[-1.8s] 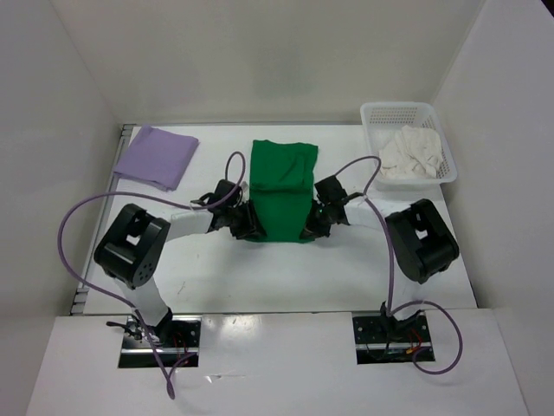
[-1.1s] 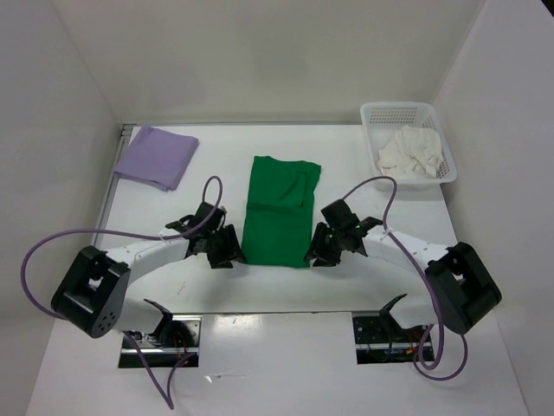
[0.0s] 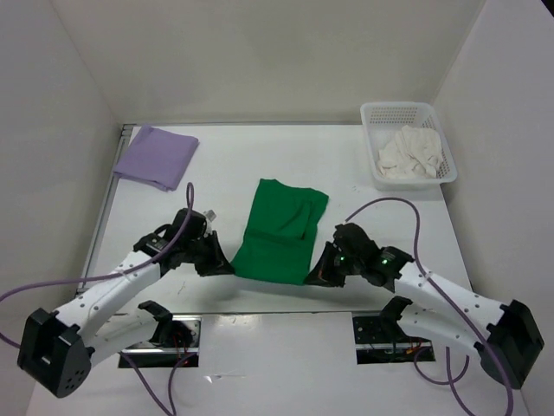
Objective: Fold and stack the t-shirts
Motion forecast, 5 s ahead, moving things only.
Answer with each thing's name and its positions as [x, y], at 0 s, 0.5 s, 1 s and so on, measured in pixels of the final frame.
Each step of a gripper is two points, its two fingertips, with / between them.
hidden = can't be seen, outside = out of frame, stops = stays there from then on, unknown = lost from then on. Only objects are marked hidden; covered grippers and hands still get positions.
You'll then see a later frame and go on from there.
green t-shirt: [280, 233] [286, 213] [283, 192] [283, 191] [278, 203] [272, 216] [274, 214] [276, 209] [273, 194] [257, 167] [167, 144]
robot's left gripper: [233, 270]/[233, 270] [257, 192]/[257, 192] [250, 170]/[251, 169] [252, 179]/[265, 173] [267, 228]/[279, 222] [235, 226]/[251, 216] [244, 241]/[257, 231] [247, 236]/[253, 231] [252, 197]/[252, 197] [246, 159]/[246, 159] [142, 145]/[145, 142]
robot's right gripper: [305, 281]/[305, 281] [323, 205]/[323, 205] [314, 172]/[314, 172] [308, 174]/[308, 174] [293, 190]/[293, 190] [293, 193]/[293, 193] [277, 197]/[277, 197] [267, 200]/[270, 202] [304, 167]/[311, 173] [308, 180]/[316, 186] [308, 182]/[316, 188]

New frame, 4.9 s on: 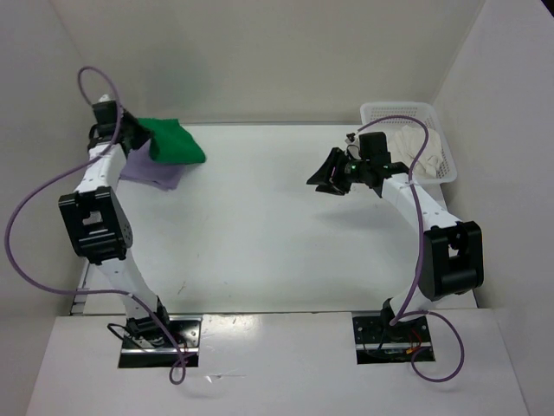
green t-shirt: [168, 142] [162, 154] stops
white t-shirt: [411, 153] [411, 153] [411, 153] [411, 153] [411, 153] [411, 153] [411, 154] [397, 146] [362, 123] [291, 157] [287, 203]
robot's left gripper: [154, 133]/[154, 133] [155, 199]/[166, 177] [249, 255]/[268, 244] [238, 241]/[254, 226] [239, 216]/[246, 210] [236, 223]/[246, 215] [231, 225]/[244, 215] [227, 221]/[240, 212] [219, 216]/[233, 205] [185, 204]/[196, 187] [193, 212]/[208, 199]
robot's right gripper: [308, 182]/[316, 188] [305, 190]/[322, 203] [289, 215]/[309, 229] [280, 208]/[296, 223] [327, 172]/[327, 172] [411, 145]/[425, 155] [415, 154]/[432, 165] [420, 160]/[420, 160] [395, 72]/[395, 72] [329, 118]/[329, 119] [320, 197]/[324, 200]

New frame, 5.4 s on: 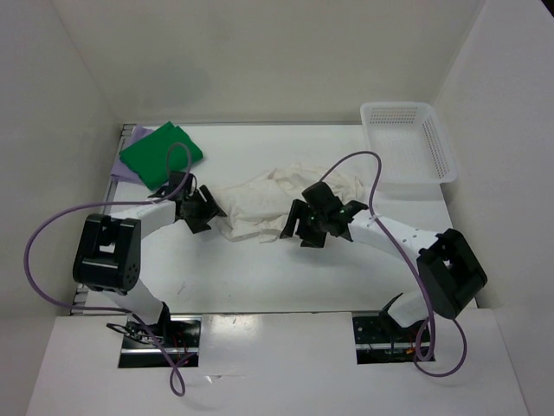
robot's left gripper: [211, 227]/[225, 215] [225, 210]/[229, 207] [197, 171]/[198, 170] [194, 214]/[213, 198] [207, 227]/[216, 218] [214, 221]/[217, 217] [212, 219]/[223, 204] [213, 219]/[219, 211] [213, 222]/[216, 217] stops
robot's right gripper: [282, 236]/[301, 243] [300, 235]/[314, 243] [343, 228]/[343, 228] [348, 225]/[359, 236] [303, 258]/[313, 265] [297, 256]/[301, 260] [292, 252]/[297, 257] [293, 254]/[298, 259] [294, 256]/[299, 261] [289, 257]/[294, 261] [294, 258]/[294, 258]

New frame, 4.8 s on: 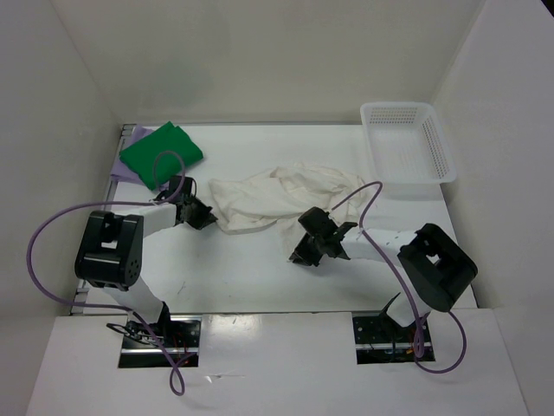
white t-shirt: [296, 206] [290, 202] [284, 181] [283, 165] [268, 144] [248, 127] [260, 187] [265, 202] stops
robot's left gripper: [215, 219]/[215, 219] [206, 199]/[206, 199] [162, 132]/[162, 132] [171, 135]/[171, 135] [153, 70]/[153, 70] [143, 109]/[143, 109] [170, 219]/[170, 219] [184, 217]/[184, 217] [181, 224]/[188, 218] [235, 269]/[252, 259] [231, 243]/[233, 241]
robot's right gripper: [291, 258]/[293, 260] [304, 241]/[304, 241] [367, 126]/[367, 126] [374, 98]/[374, 98] [365, 38]/[365, 38] [375, 94]/[375, 94] [364, 230]/[364, 230] [355, 220]/[355, 220] [352, 235]/[352, 235] stops

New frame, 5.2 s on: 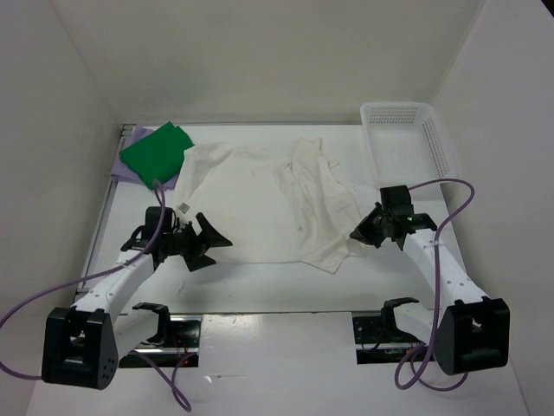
robot's left gripper: [216, 260]/[231, 244] [208, 246]/[223, 229] [180, 216]/[192, 209] [176, 233]/[188, 229] [181, 229]/[191, 226] [186, 230]/[189, 229] [184, 225]/[184, 225] [168, 214]/[168, 214] [170, 207]/[170, 207] stops
robot's right gripper: [351, 235]/[351, 235] [350, 234]/[350, 234] [344, 232]/[344, 232] [334, 229]/[334, 229] [333, 228]/[333, 229] [332, 228]/[333, 228] [333, 225]/[338, 229] [347, 230]/[351, 235] [363, 230]/[370, 239] [357, 230]/[362, 236] [356, 230]/[359, 233]

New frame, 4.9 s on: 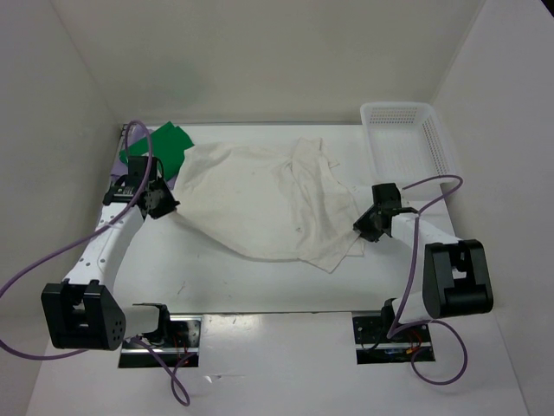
white t-shirt: [269, 201] [268, 202] [266, 203] [265, 204] [265, 204] [265, 204] [266, 202] [271, 186] [292, 176] [289, 209] [274, 137]
robot's left gripper: [174, 208]/[174, 208] [166, 207]/[166, 207] [176, 228]/[191, 220] [183, 221]/[191, 218] [184, 224]/[191, 222] [188, 223]/[188, 223] [181, 217]/[181, 217] [174, 187]/[174, 187] [153, 131]/[153, 131] [178, 145]/[178, 145] [148, 75]/[148, 75]
robot's right gripper: [356, 229]/[360, 234] [358, 228]/[358, 228] [357, 227]/[357, 227] [353, 225]/[353, 225] [351, 223]/[351, 223] [350, 223]/[350, 223] [351, 222]/[351, 222] [360, 182]/[360, 182] [421, 98]/[421, 98] [352, 101]/[352, 101] [369, 17]/[369, 17]

